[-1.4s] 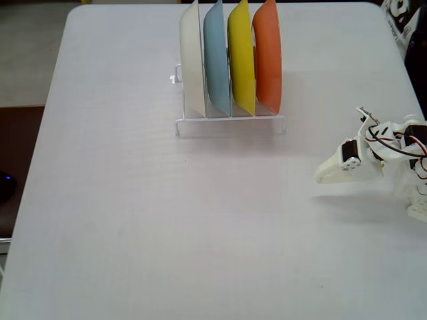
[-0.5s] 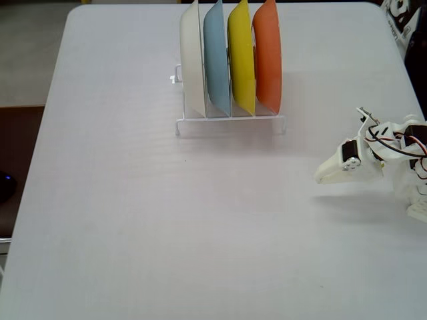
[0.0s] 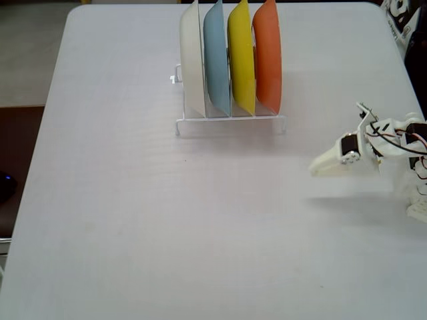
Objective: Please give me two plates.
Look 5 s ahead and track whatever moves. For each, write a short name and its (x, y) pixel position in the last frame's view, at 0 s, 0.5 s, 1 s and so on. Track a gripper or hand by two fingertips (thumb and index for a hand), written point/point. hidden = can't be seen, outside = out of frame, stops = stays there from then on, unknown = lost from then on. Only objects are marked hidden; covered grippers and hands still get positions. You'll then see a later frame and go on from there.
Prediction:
orange plate: (268, 57) (268, 57) (268, 57) (268, 57) (268, 57) (268, 57) (274, 53) (290, 24) (303, 6) (312, 1) (268, 46)
gripper: (311, 168)/(311, 168) (318, 88)/(318, 88) (315, 51)/(309, 41) (305, 42)/(277, 27) (293, 35)/(267, 25) (284, 31)/(262, 23) (283, 17)/(283, 17) outside outside outside outside

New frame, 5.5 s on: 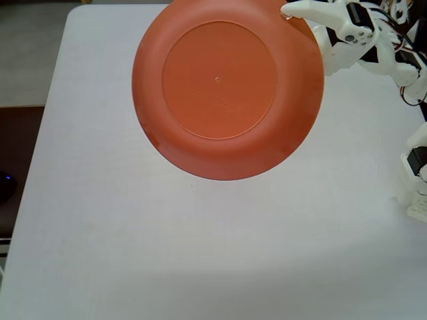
orange plate: (228, 84) (219, 86) (215, 87) (213, 87) (209, 89) (197, 103) (3, 259) hidden hidden hidden hidden
yellow plate: hidden hidden hidden hidden hidden (242, 57) (242, 57) (243, 57) (245, 56) (249, 53) (258, 29)
human hand: outside outside outside (124, 59)/(139, 49) (123, 57)/(137, 48) (110, 68)/(125, 57) outside outside outside outside outside
gripper: (294, 4)/(295, 3) (284, 9)/(284, 9) (284, 9)/(284, 9) (281, 12)/(282, 11) (268, 34)/outside (279, 34)/(278, 10) (287, 26)/(287, 24) (267, 31)/(252, 16) (252, 31)/(238, 18) (251, 17)/(251, 17) outside

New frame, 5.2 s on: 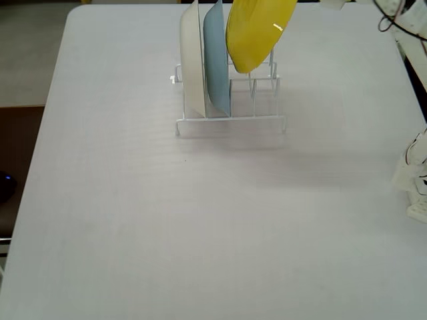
yellow plate: (262, 15) (291, 29) (296, 79) (242, 87) (194, 95) (192, 91) (193, 90) (193, 88) (179, 95) (103, 140) (15, 199)
human hand: outside outside outside outside (31, 239)/(36, 252) (135, 174)/(146, 172) (164, 167)/(166, 163) (162, 163)/(161, 159) (147, 167)/(148, 166) (92, 191)/(97, 196) outside
gripper: outside outside outside (288, 13)/(289, 12) (250, 22)/(251, 21) (252, 18)/(253, 17) (252, 18)/(253, 17) (250, 17)/(255, 12) (249, 35)/(272, 1) (297, 48)/(316, 16) (304, 102)/(305, 93)

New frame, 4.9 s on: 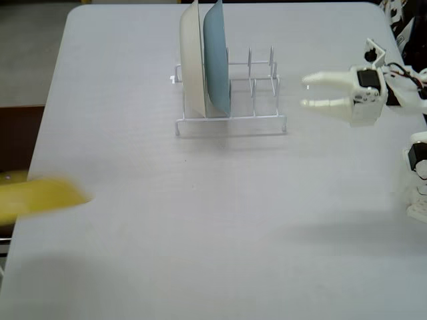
gripper: (301, 94)/(305, 78) (311, 126)/(311, 125) (304, 154)/(304, 154) (305, 166)/(305, 166) (311, 174)/(311, 174) (314, 177)/(314, 177) stops

